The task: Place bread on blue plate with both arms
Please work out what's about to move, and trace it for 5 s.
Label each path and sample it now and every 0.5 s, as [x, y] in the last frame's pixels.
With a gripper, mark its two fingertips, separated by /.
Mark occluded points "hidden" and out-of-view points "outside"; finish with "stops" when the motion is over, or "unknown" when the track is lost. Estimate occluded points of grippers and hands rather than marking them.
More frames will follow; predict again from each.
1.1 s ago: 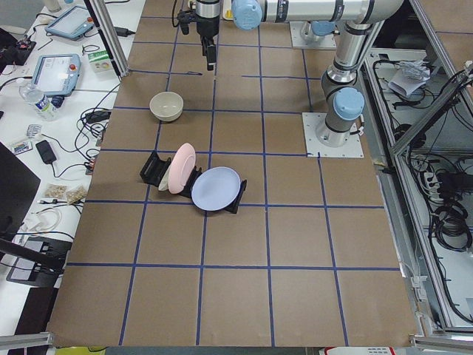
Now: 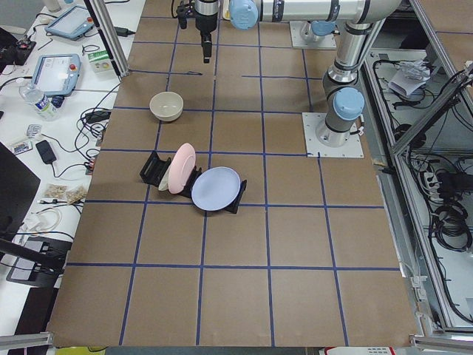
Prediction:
blue plate: [216, 189] [216, 189] [216, 189] [216, 189] [216, 189] [216, 189] [216, 189] [216, 187] [219, 171] [220, 150] [216, 110]
robot's left gripper: [207, 63]/[204, 48] [207, 69]/[202, 54] [215, 115]/[202, 99] [225, 168]/[207, 153] [232, 204]/[214, 190] [233, 209]/[220, 199] [232, 205]/[227, 202] [230, 203]/[230, 203] [231, 194]/[231, 194] [238, 158]/[238, 158] [228, 104]/[228, 104]
robot's right gripper: outside outside outside outside [232, 5]/outside [235, 13]/[236, 5] [236, 13]/[236, 5] [238, 17]/[239, 10] [239, 17]/[239, 12] [235, 6]/[235, 6] outside

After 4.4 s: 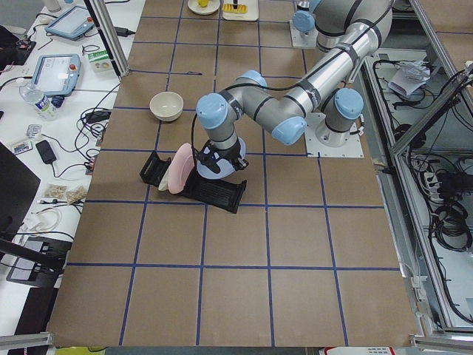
blue plate: [221, 158] [217, 118] [213, 79] [214, 65] [217, 71] stops
yellow ridged bread: [235, 9] hidden hidden hidden hidden hidden [214, 53] [216, 61] [219, 71] stops
robot's left gripper: [237, 168]/[237, 168] [231, 114]/[231, 114] [217, 72]/[217, 72] [220, 80]/[220, 80] [220, 82]/[220, 82] [210, 80]/[208, 67] [216, 64]/[214, 50] [216, 60]/[214, 46] stops
robot's right gripper: [236, 10]/[236, 9] outside outside outside outside [216, 19]/[216, 18] [213, 46]/[213, 45] [218, 67]/[219, 66] [218, 72]/[220, 66] [209, 50]/[212, 40] [215, 8]/outside

